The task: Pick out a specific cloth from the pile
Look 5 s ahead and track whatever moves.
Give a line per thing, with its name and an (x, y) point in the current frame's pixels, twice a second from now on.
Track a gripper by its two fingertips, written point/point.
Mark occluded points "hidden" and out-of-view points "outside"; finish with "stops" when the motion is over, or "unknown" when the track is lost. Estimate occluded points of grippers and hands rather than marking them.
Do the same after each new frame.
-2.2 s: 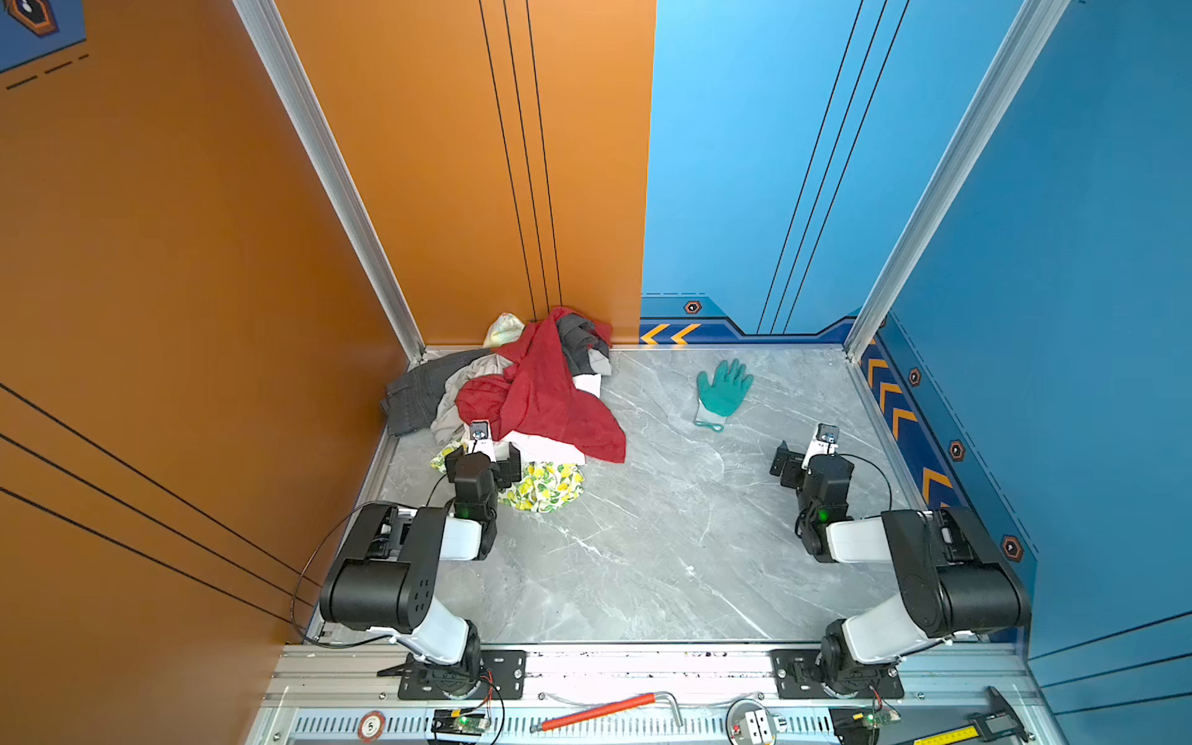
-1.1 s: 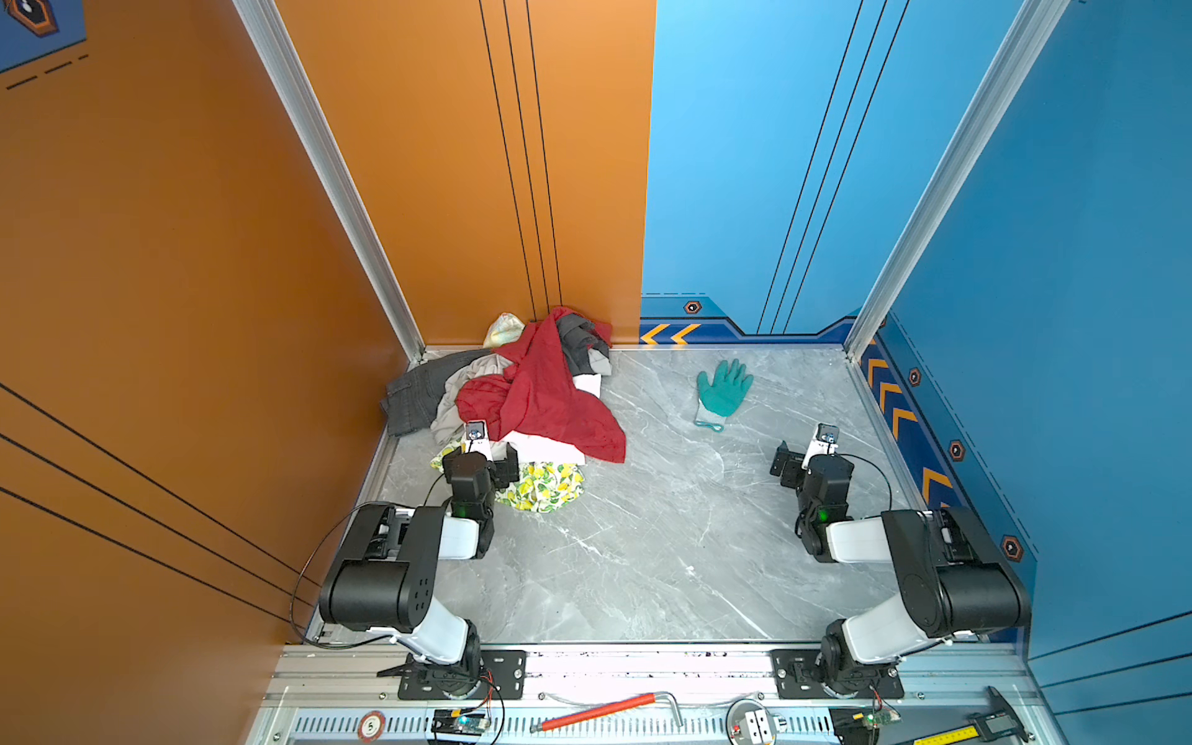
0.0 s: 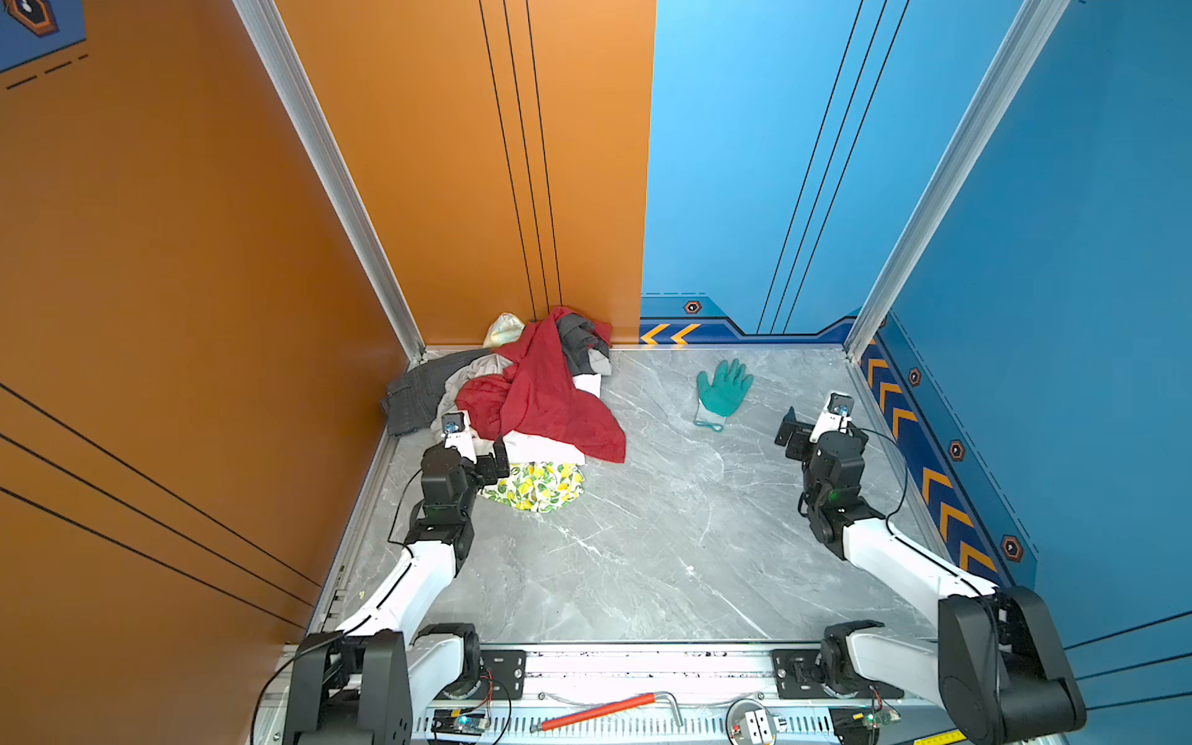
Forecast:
white cloth: (542, 428) (542, 428) (542, 428) (542, 428) (542, 428) (541, 428) (532, 420) (513, 410) (486, 389) (484, 358) (508, 341)
red cloth: (544, 393) (544, 393) (544, 393) (544, 393) (544, 393) (544, 393) (545, 390) (546, 390) (552, 394) (571, 394) (572, 395)
yellow lemon-print cloth: (518, 481) (518, 481) (518, 481) (518, 481) (518, 481) (517, 480) (507, 476) (484, 471) (444, 470) (448, 478) (462, 481)
left gripper: (436, 443)/(501, 440) (456, 421)/(488, 423) (470, 436)/(488, 453) (477, 441)/(492, 455) (482, 437)/(498, 451) (487, 432)/(502, 447) (475, 401)/(490, 419) (456, 362)/(471, 382) (429, 302)/(446, 324) (431, 232)/(450, 266) (485, 202)/(496, 248)
right gripper: (788, 410)/(844, 423) (734, 361)/(778, 372) (651, 403)/(672, 434) (623, 430)/(649, 460) (613, 440)/(640, 467) (608, 442)/(636, 469) (619, 428)/(645, 457) (625, 414)/(651, 444) (623, 399)/(647, 430) (619, 381)/(641, 413) (584, 357)/(609, 391)

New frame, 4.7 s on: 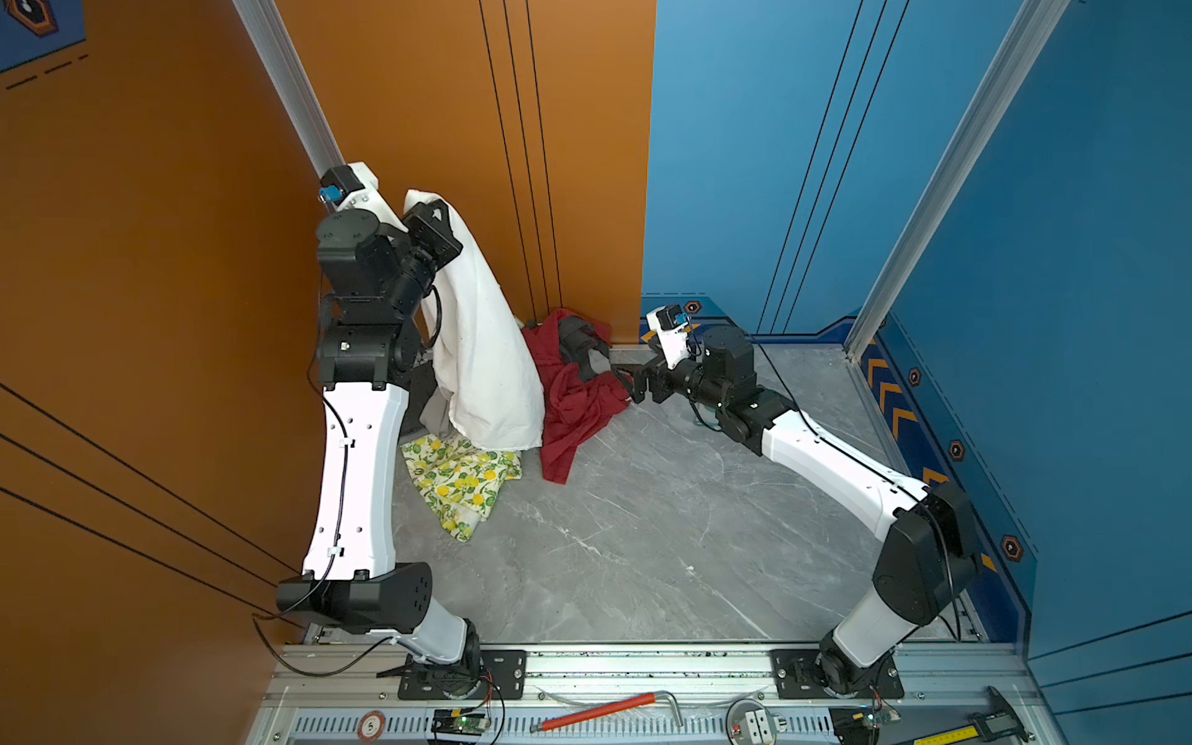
white cloth: (482, 339) (530, 342) (538, 348) (558, 317) (612, 278) (712, 244) (822, 261) (867, 364) (878, 444) (846, 501) (835, 519)
left gripper: (441, 203)/(460, 246) (523, 201)/(528, 249) (570, 262)/(560, 319) (532, 294)/(523, 343) (558, 318)/(550, 356) (585, 337)/(580, 371) (623, 351)/(610, 382) (644, 361)/(630, 389) (659, 367)/(643, 393) stops
right gripper: (613, 367)/(635, 400) (559, 348)/(586, 383) (549, 333)/(567, 363) (575, 310)/(584, 328) (653, 253)/(661, 268) (753, 225)/(761, 241) (857, 240)/(864, 256) (901, 338)/(908, 354) (905, 415)/(911, 430) (870, 459)/(877, 472) (852, 474)/(862, 492)

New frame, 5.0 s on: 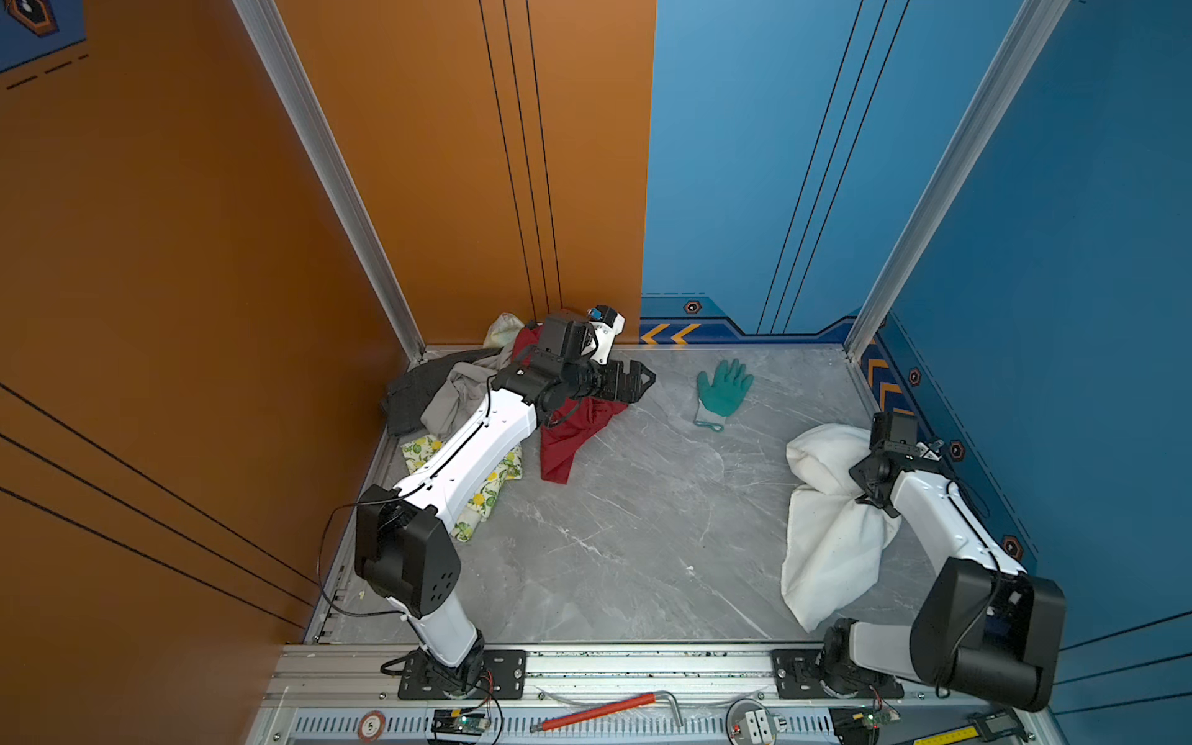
white cloth: (834, 520) (836, 506) (832, 486) stops
left gripper: (656, 372)/(639, 397) (638, 362)/(626, 387) (620, 350)/(615, 376) (609, 333)/(603, 359) (605, 304)/(602, 332) (567, 321)/(591, 327) (493, 363)/(544, 363) (460, 411)/(519, 410) (437, 439)/(502, 436) stops
right gripper: (851, 475)/(861, 494) (833, 454)/(853, 477) (814, 438)/(847, 467) (818, 421)/(861, 458) (816, 369)/(851, 391) (782, 341)/(822, 354) (786, 380)/(836, 391) (794, 427)/(846, 438) (791, 449)/(844, 459) (782, 447)/(837, 455) (778, 445)/(834, 453)

